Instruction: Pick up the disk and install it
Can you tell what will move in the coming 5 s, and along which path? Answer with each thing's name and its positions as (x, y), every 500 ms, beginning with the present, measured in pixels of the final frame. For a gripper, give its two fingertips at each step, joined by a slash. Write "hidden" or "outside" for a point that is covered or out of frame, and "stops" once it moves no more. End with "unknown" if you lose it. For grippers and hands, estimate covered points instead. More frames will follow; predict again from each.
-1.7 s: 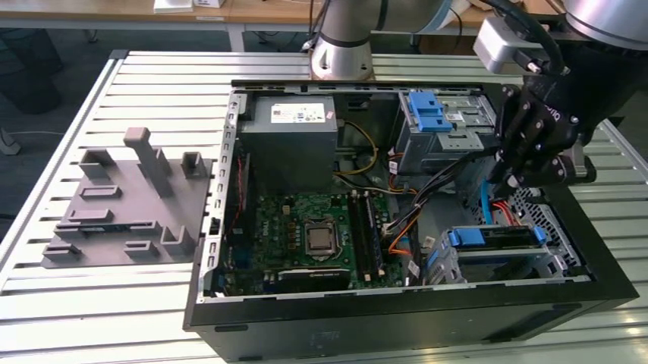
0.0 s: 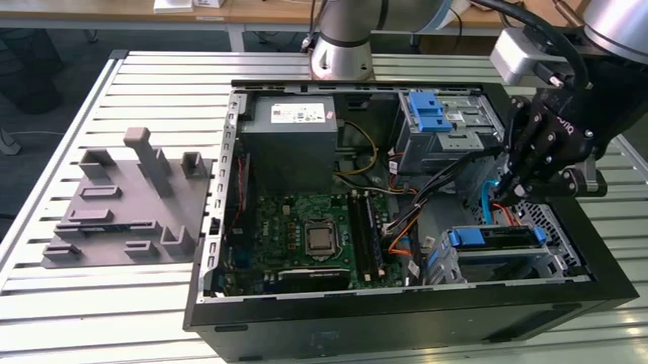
gripper: (506, 195)/(508, 200) (506, 204)/(508, 209) (503, 211)/(506, 216) (501, 214)/(504, 219) (500, 219)/(503, 224) stops

